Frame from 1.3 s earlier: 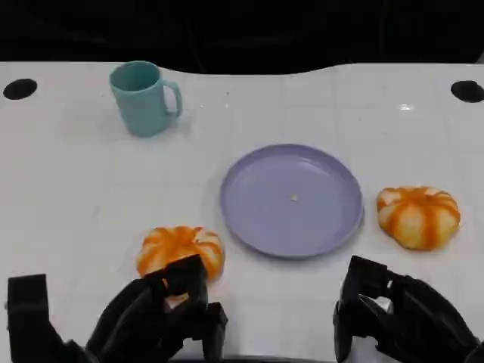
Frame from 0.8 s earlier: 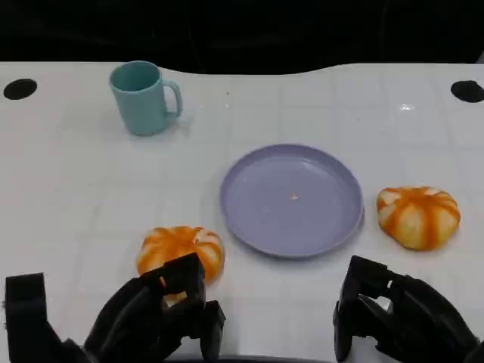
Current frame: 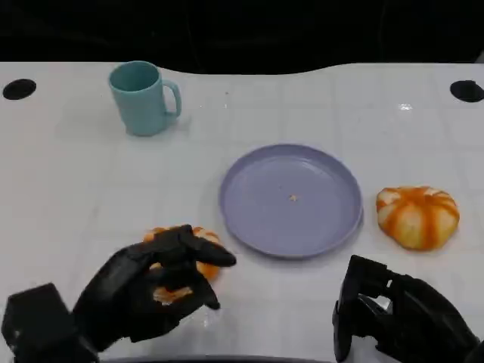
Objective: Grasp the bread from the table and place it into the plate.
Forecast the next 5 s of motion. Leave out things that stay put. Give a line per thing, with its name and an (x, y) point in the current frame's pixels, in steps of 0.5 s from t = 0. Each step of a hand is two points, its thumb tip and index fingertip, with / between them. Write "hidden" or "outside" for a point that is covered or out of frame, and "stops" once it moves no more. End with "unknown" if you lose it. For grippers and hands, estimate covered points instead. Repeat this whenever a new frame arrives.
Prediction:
orange striped bread bun: (181, 262) (181, 262) (180, 261) (180, 258) (179, 246) (193, 216) (232, 184) (263, 183) (275, 195) (277, 196) (279, 197)
left black robot hand: (217, 306)/(233, 261) (192, 297)/(211, 200) (185, 299)/(204, 224) (185, 295)/(200, 236) (191, 276)/(198, 223) (206, 243)/(208, 191) (244, 210)/(246, 159) (272, 209)/(280, 157) (271, 220)/(293, 166) (271, 222)/(289, 176) (271, 224)/(285, 186)
right black robot hand: (341, 358)/(344, 312) (340, 360)/(343, 312) (340, 361)/(343, 313) (340, 361)/(343, 314) (340, 361)/(343, 314) (340, 361)/(342, 314) (339, 361)/(341, 316) (337, 361)/(338, 320) stops

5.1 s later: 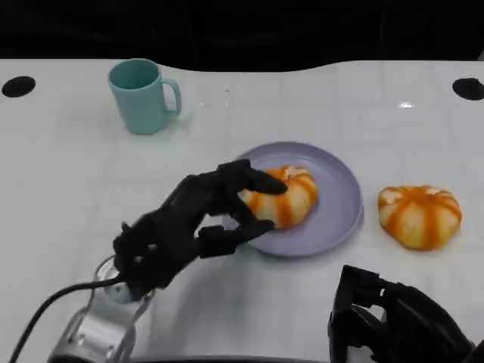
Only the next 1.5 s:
left black robot hand: (271, 225)/(284, 188) (214, 321)/(218, 279) (219, 359)/(213, 309) (216, 361)/(209, 316)

